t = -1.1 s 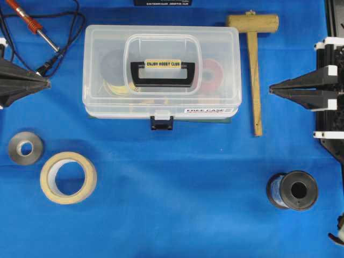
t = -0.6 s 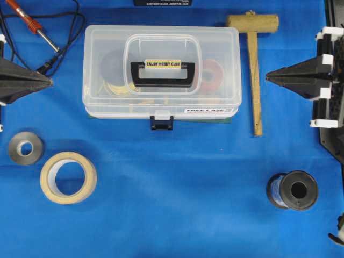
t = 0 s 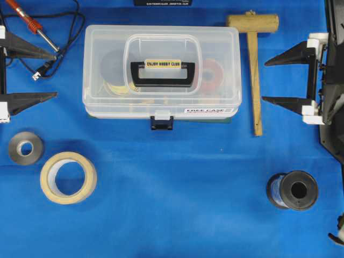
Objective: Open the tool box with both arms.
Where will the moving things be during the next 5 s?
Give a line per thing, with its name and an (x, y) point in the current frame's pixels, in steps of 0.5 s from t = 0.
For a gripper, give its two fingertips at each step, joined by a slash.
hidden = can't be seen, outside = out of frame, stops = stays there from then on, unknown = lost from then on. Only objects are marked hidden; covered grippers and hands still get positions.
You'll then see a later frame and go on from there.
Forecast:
clear plastic toolbox: (162, 73) (162, 73) (161, 72) (161, 72) (161, 72) (161, 70) (161, 68) (161, 67) (162, 64) (162, 61) (161, 59)
robot's left gripper: (48, 53)/(49, 100) (56, 58)/(60, 98) (66, 57)/(71, 96) (75, 49)/(83, 87) (76, 47)/(83, 86) (73, 42)/(81, 81) (70, 36)/(78, 76) (67, 24)/(78, 64) (65, 13)/(78, 53) outside/(76, 30) outside/(72, 13)
robot's right gripper: (266, 100)/(270, 59) (251, 95)/(258, 59) (239, 91)/(247, 56) (236, 91)/(243, 56) (234, 91)/(241, 55) (236, 87)/(243, 50) (240, 82)/(247, 44) (240, 75)/(249, 36) (244, 56)/(256, 18) (245, 31)/outside (244, 14)/outside

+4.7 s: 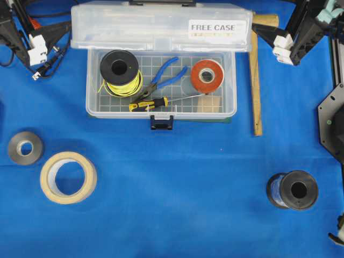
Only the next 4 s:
robot's left gripper: outside/(75, 22) outside/(71, 7) outside outside outside outside outside (59, 17)/(70, 58) (64, 52)/(67, 97)
robot's right gripper: (245, 25)/outside (243, 8)/outside outside outside outside outside outside (240, 64)/(251, 25) (240, 98)/(244, 56)

